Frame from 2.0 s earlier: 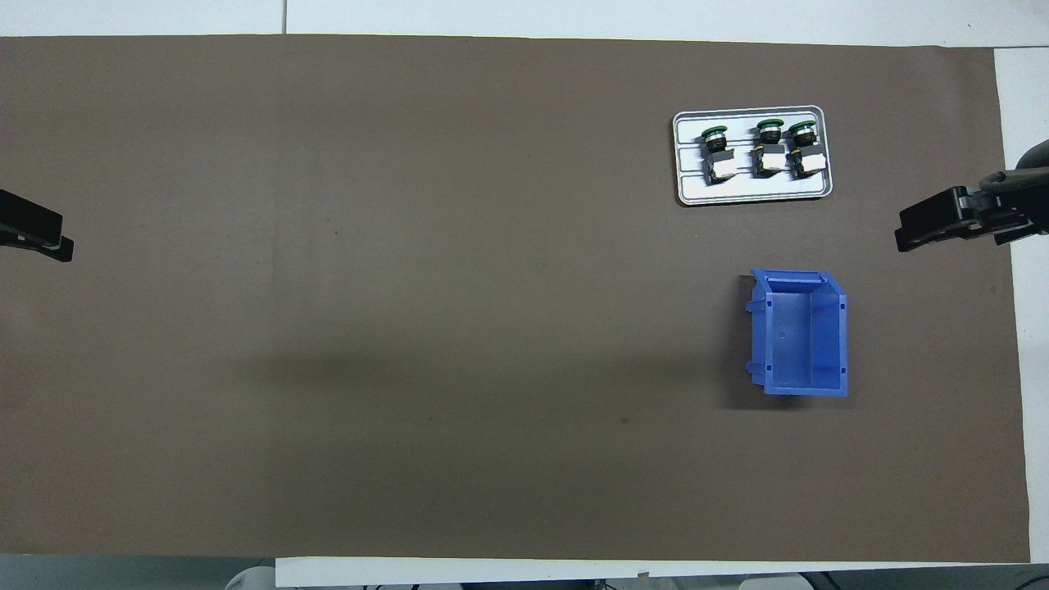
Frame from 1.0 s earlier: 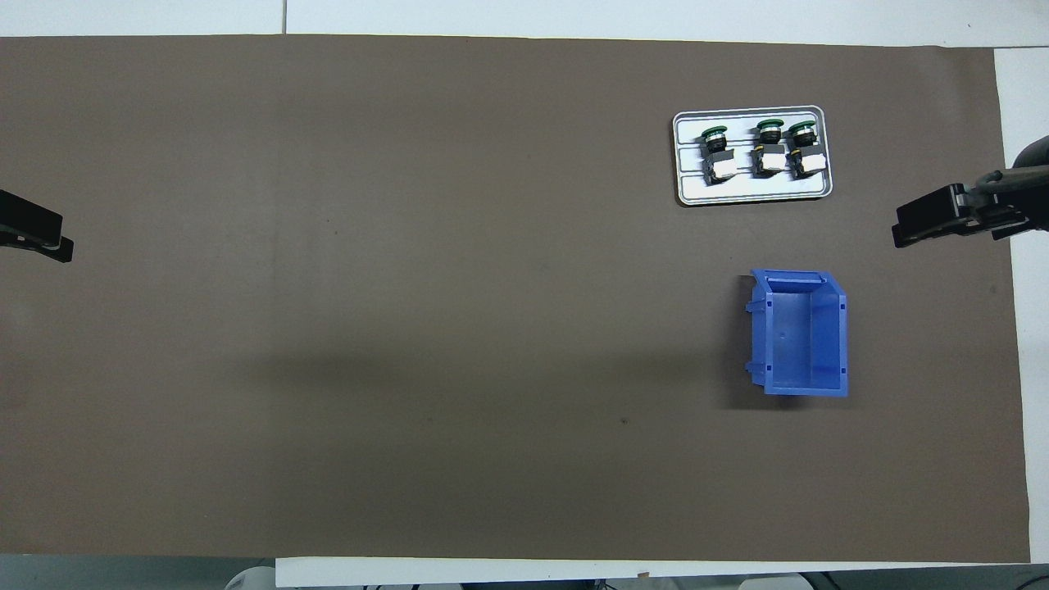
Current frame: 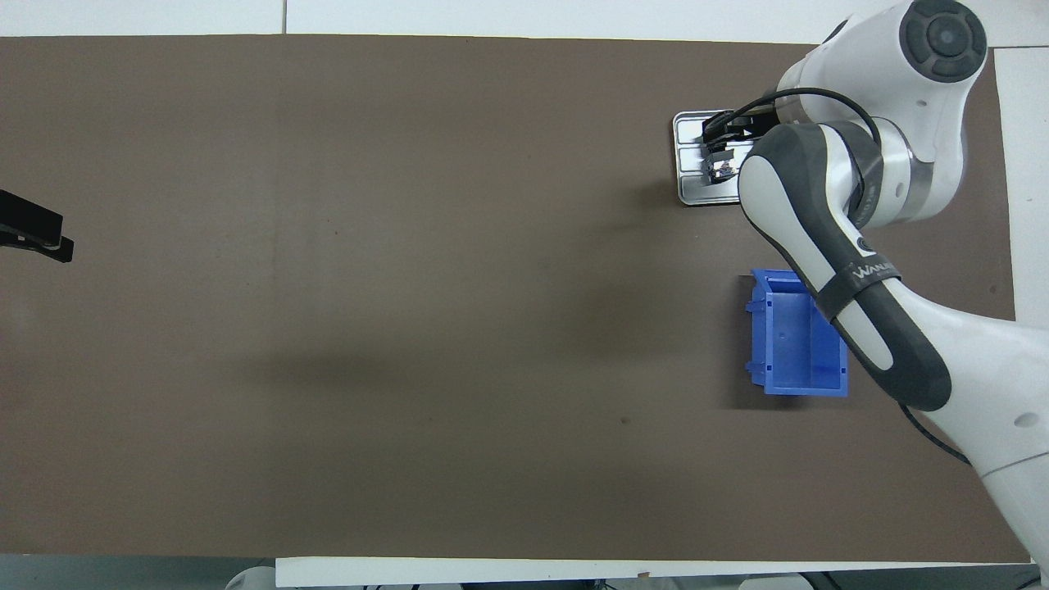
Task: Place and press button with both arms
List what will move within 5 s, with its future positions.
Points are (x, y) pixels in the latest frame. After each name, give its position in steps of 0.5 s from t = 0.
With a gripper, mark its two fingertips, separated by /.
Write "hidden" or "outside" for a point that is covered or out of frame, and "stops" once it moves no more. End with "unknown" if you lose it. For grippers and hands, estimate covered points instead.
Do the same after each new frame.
green push button: (718, 154) (718, 154) (718, 154) (718, 154) hidden hidden hidden hidden hidden hidden (465, 313)
robot's right gripper: (769, 134)/(710, 140) (741, 145)/(699, 149) (739, 151)/(697, 156) (732, 158)/(708, 161) (731, 171)/(701, 172) (580, 260)/(552, 248) (518, 301)/(501, 279) (476, 310)/(470, 282) (467, 328)/(464, 303) (467, 332)/(465, 299) (499, 312)/(488, 253)

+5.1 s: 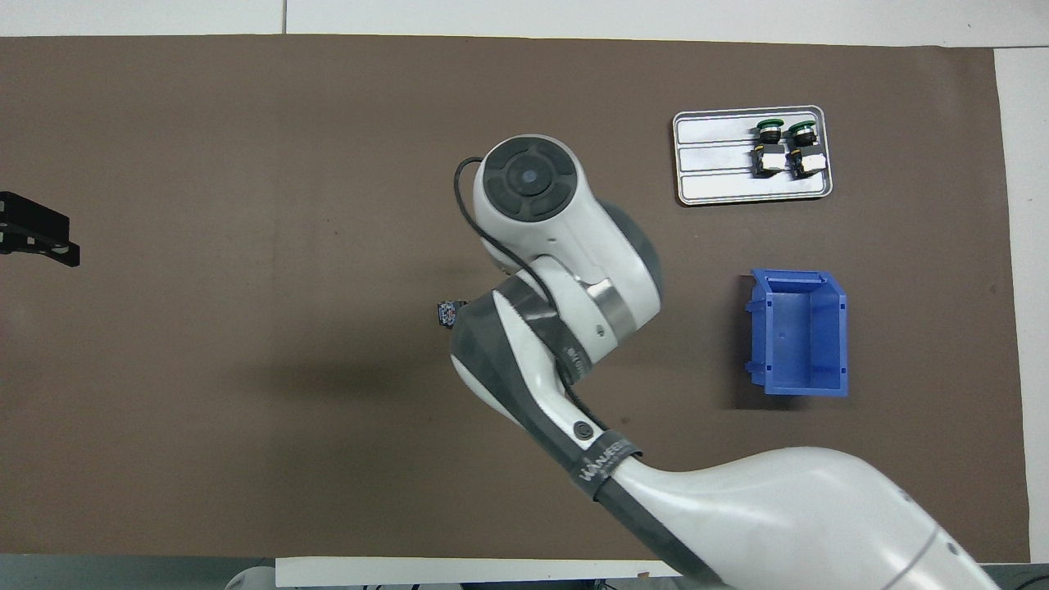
green push button: (465, 313) (465, 313) (465, 313) hidden hidden hidden hidden (467, 313) (455, 287) (467, 276) (481, 267)
robot's left gripper: (67, 256)/outside (181, 260)/(101, 304) (311, 245)/(267, 310) (431, 259)/(412, 321) (461, 271)/(455, 327) (474, 286)/(472, 341) (477, 301)/(477, 334) (477, 302)/(477, 322) (464, 274)/(463, 295) (482, 258)/(484, 280) (488, 249)/(491, 271)
robot's right gripper: (541, 293)/(521, 232) (732, 250)/(673, 204) (928, 251)/(840, 225) (991, 272)/(899, 265) (1009, 258)/(916, 256) (1018, 252)/(927, 259) (1026, 252)/(936, 259) stops

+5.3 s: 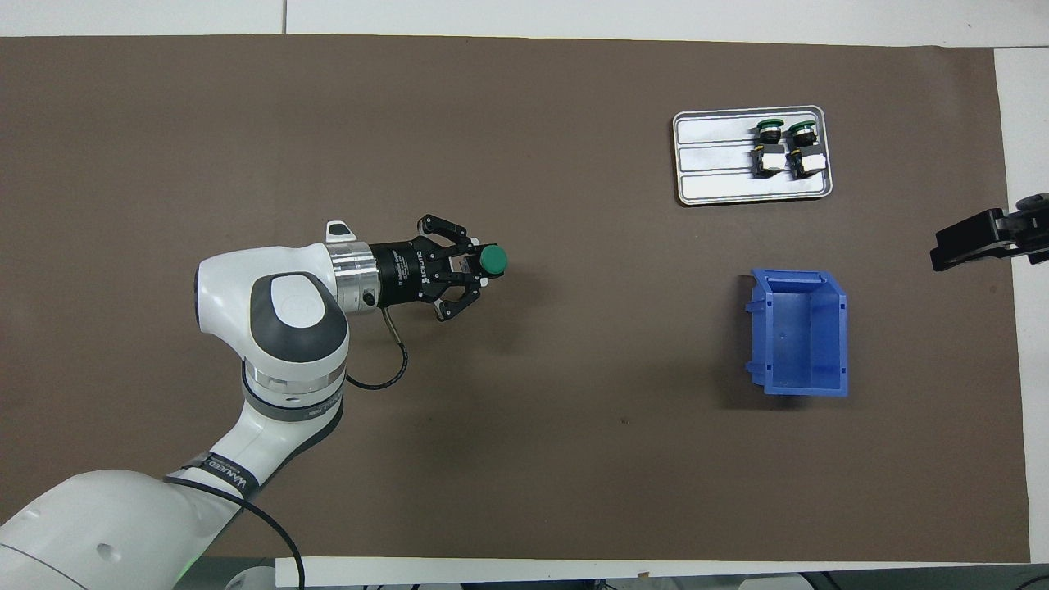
green push button: (490, 261) (489, 285) (471, 285) (472, 290) (482, 303) (474, 302) stops
robot's left gripper: (491, 247)/(496, 268) (489, 270)/(494, 291) (473, 269)/(479, 290) (475, 273)/(481, 294) (486, 287)/(492, 308) (482, 286)/(489, 314) (461, 269)/(478, 324) (449, 265)/(468, 323) (434, 266)/(446, 325) (438, 273)/(447, 331) (440, 269)/(439, 326)

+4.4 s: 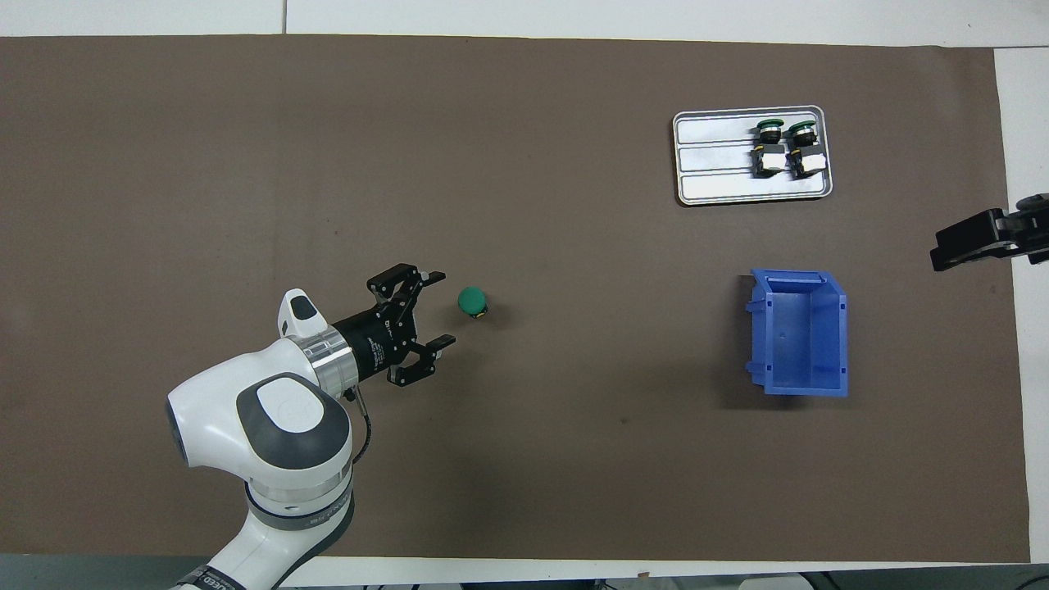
robot's left gripper: (438, 273)/(447, 331) (441, 270)/(441, 327) (442, 268)/(428, 320) (439, 269)/(411, 315) (428, 267)/(387, 309) (443, 279)/(436, 284) (461, 294)/(458, 296) (467, 294)/(464, 296) (473, 293)/(470, 295) (473, 291)/(469, 293) (450, 284)/(441, 289)

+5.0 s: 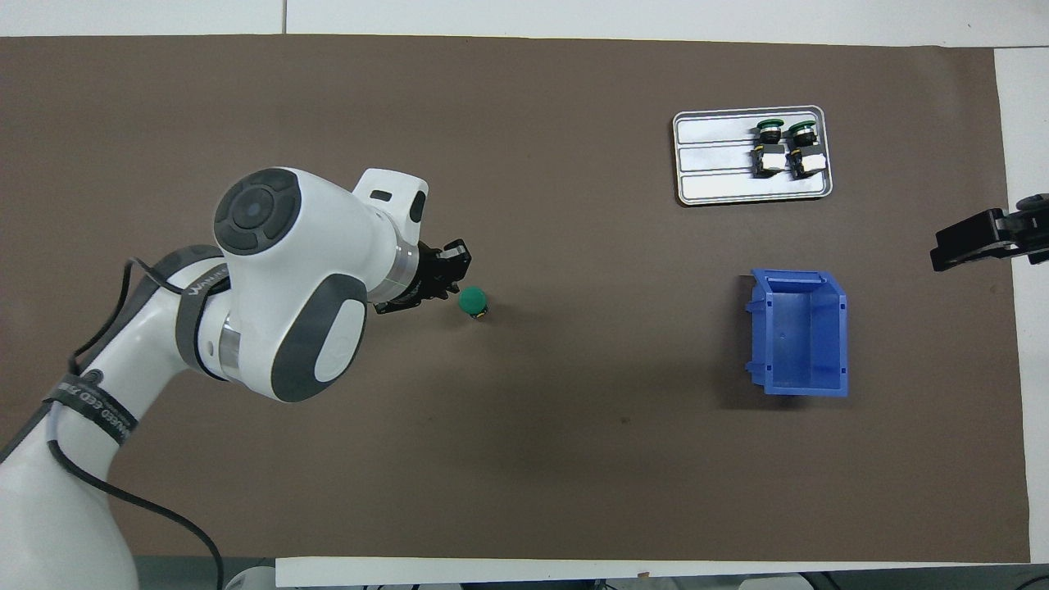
robot's left gripper: (451, 284)/(441, 289) (354, 234)/(303, 271) (174, 249)/(104, 284) (64, 252)/outside (20, 240)/outside (46, 249)/outside (84, 250)/outside (93, 257)/(5, 274) (86, 258)/outside (75, 258)/outside (75, 258)/outside
robot's right gripper: (1030, 254)/(939, 260) (1030, 254)/(939, 260) (1030, 254)/(939, 260) (1030, 254)/(939, 260) (1030, 254)/(939, 260) (934, 251)/(847, 262) (615, 280)/(535, 278) (493, 298)/(428, 305) (489, 298)/(435, 310) (485, 314)/(463, 319) (628, 248)/(602, 251)

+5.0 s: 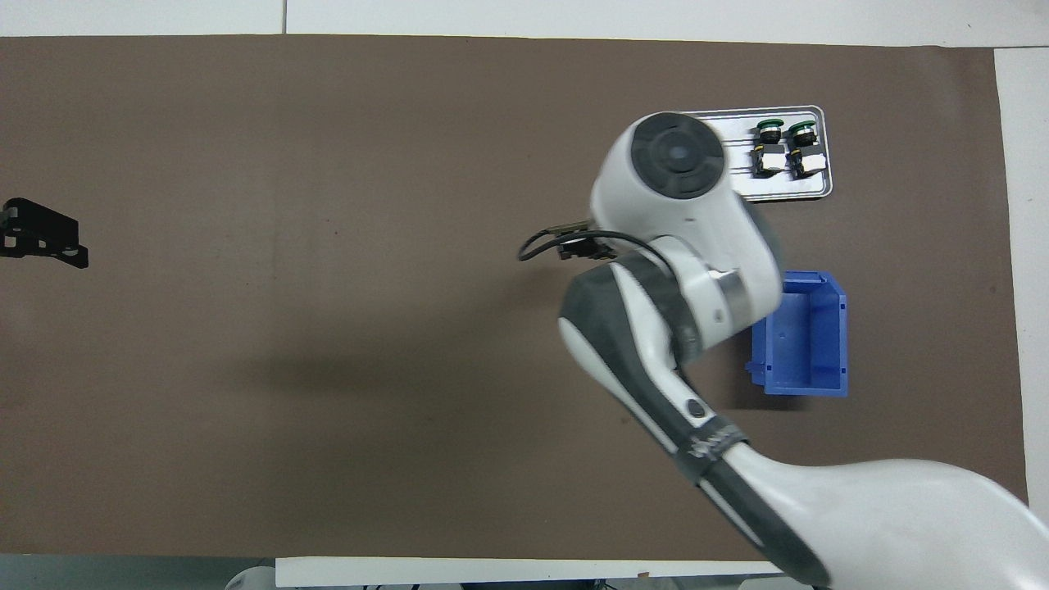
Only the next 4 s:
robot's right gripper: (626, 248)/(600, 251) (826, 285)/(799, 287) (820, 308)/(795, 309) (808, 318)/(784, 318) (809, 319)/(781, 320) (817, 318)/(774, 320) (836, 306)/(779, 308) (893, 298)/(822, 300) (989, 278)/(900, 282)

